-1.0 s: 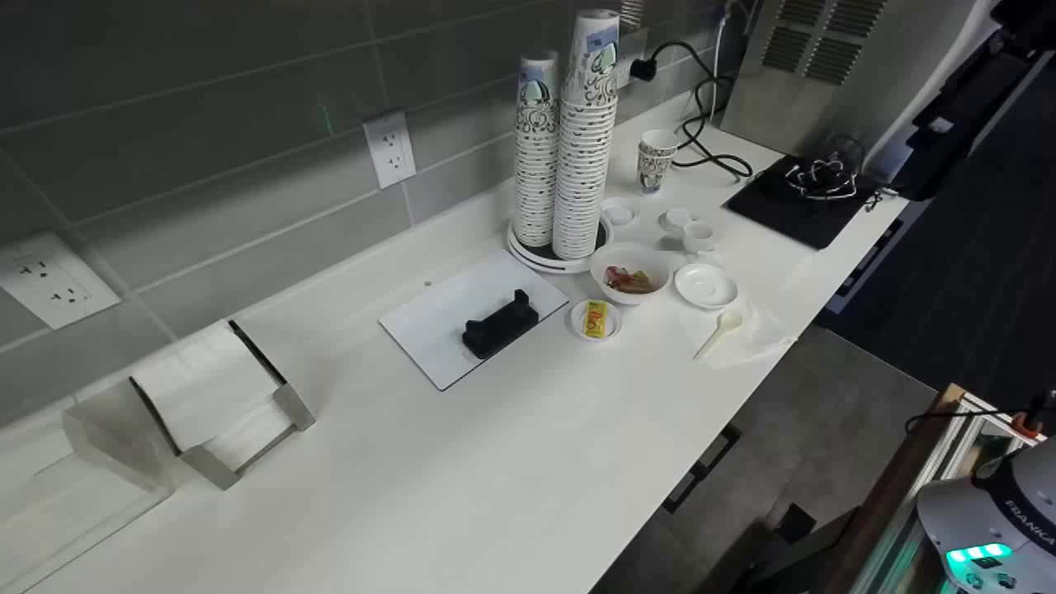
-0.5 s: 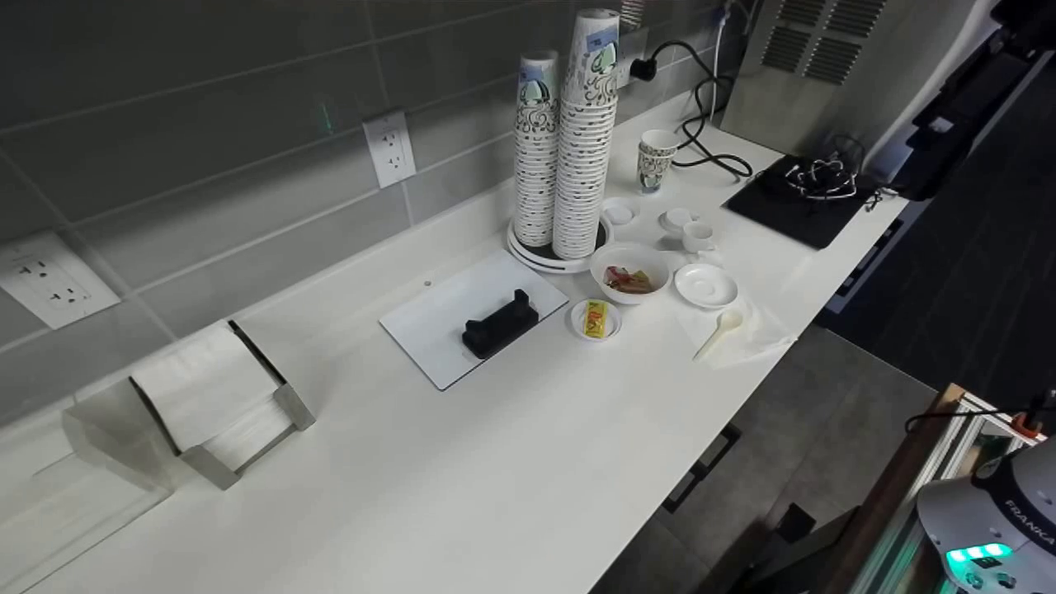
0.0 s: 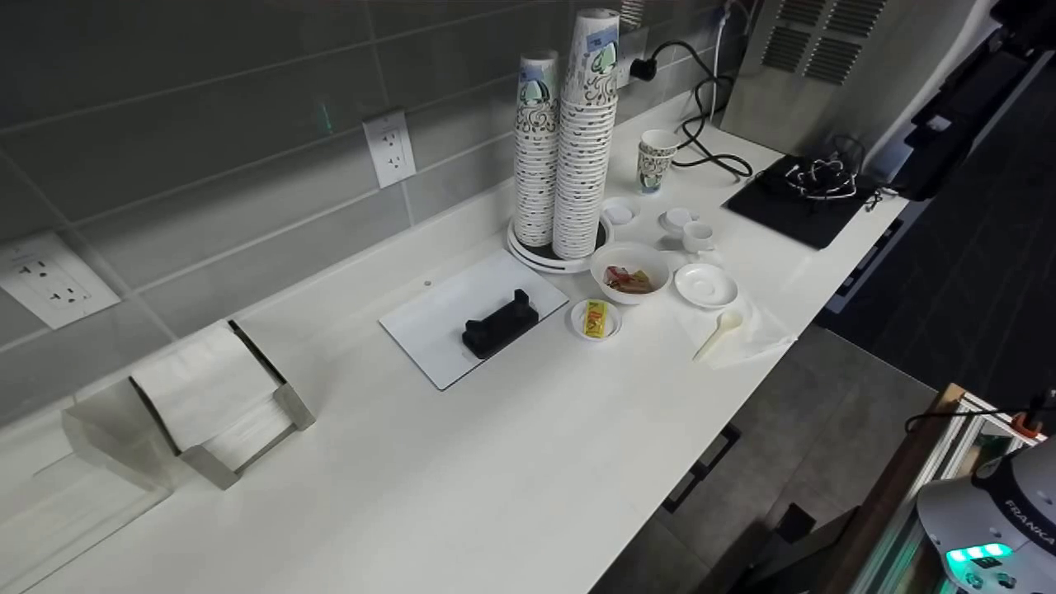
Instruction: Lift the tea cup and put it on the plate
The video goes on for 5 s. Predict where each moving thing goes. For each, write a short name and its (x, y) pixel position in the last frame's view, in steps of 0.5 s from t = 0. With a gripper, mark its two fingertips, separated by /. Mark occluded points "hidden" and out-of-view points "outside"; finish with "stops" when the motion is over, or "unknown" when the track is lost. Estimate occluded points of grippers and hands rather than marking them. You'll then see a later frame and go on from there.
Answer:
gripper: (920, 124)/(912, 144) (830, 134)/(803, 147) (787, 195)/(755, 208) (769, 214)/(737, 227) (763, 217)/(732, 230) (754, 226)/(725, 241) (734, 231)/(709, 250) (723, 239)/(705, 253) (716, 243)/(707, 250) stops

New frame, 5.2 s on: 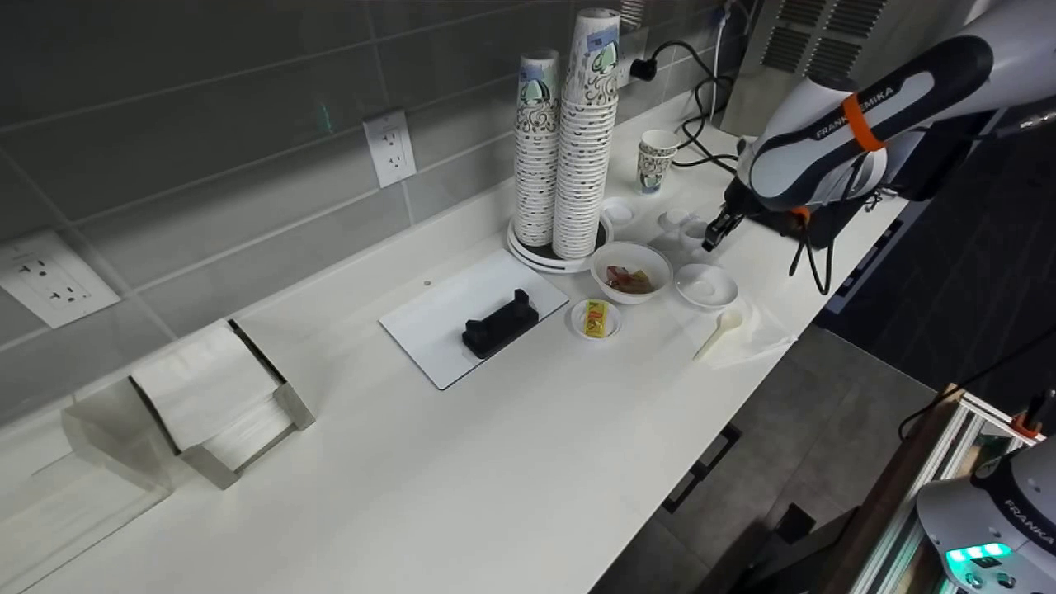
small white tea cup: (698, 236) (707, 238) (715, 247) (717, 261) (718, 270) (718, 273) stops
gripper: (710, 246)/(707, 248) (722, 248)/(719, 250) (734, 258)/(731, 261) (732, 272)/(730, 275) (736, 279)/(734, 283) (736, 281)/(734, 284) (736, 284)/(734, 287) (733, 286)/(731, 290) (731, 287)/(729, 290) (731, 285)/(727, 293) (739, 276)/(727, 298)

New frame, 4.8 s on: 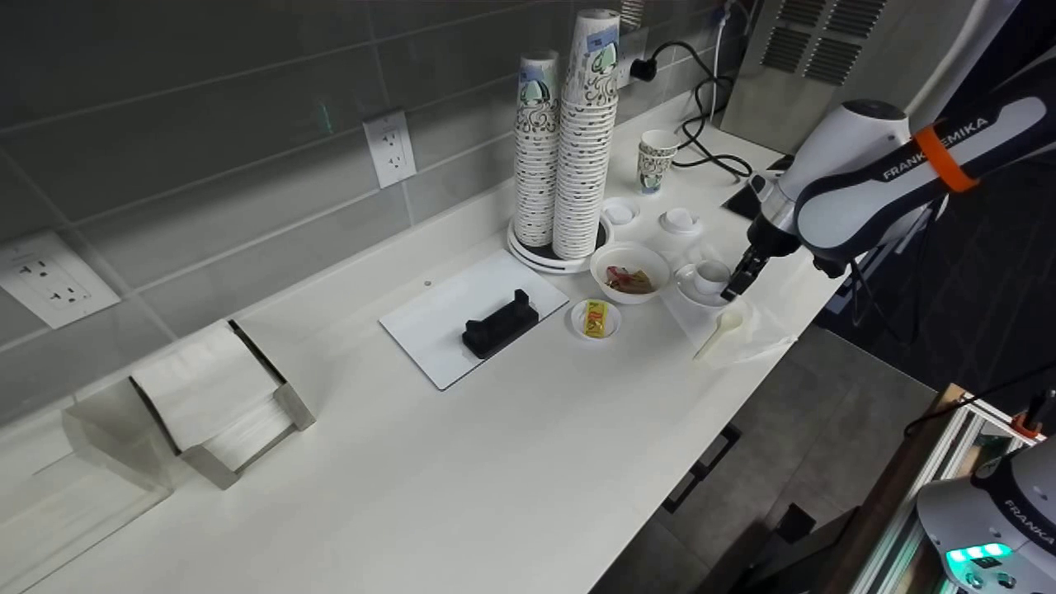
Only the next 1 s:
gripper: (735, 280)/(726, 296) (757, 271)/(743, 297) (789, 216)/(775, 240)

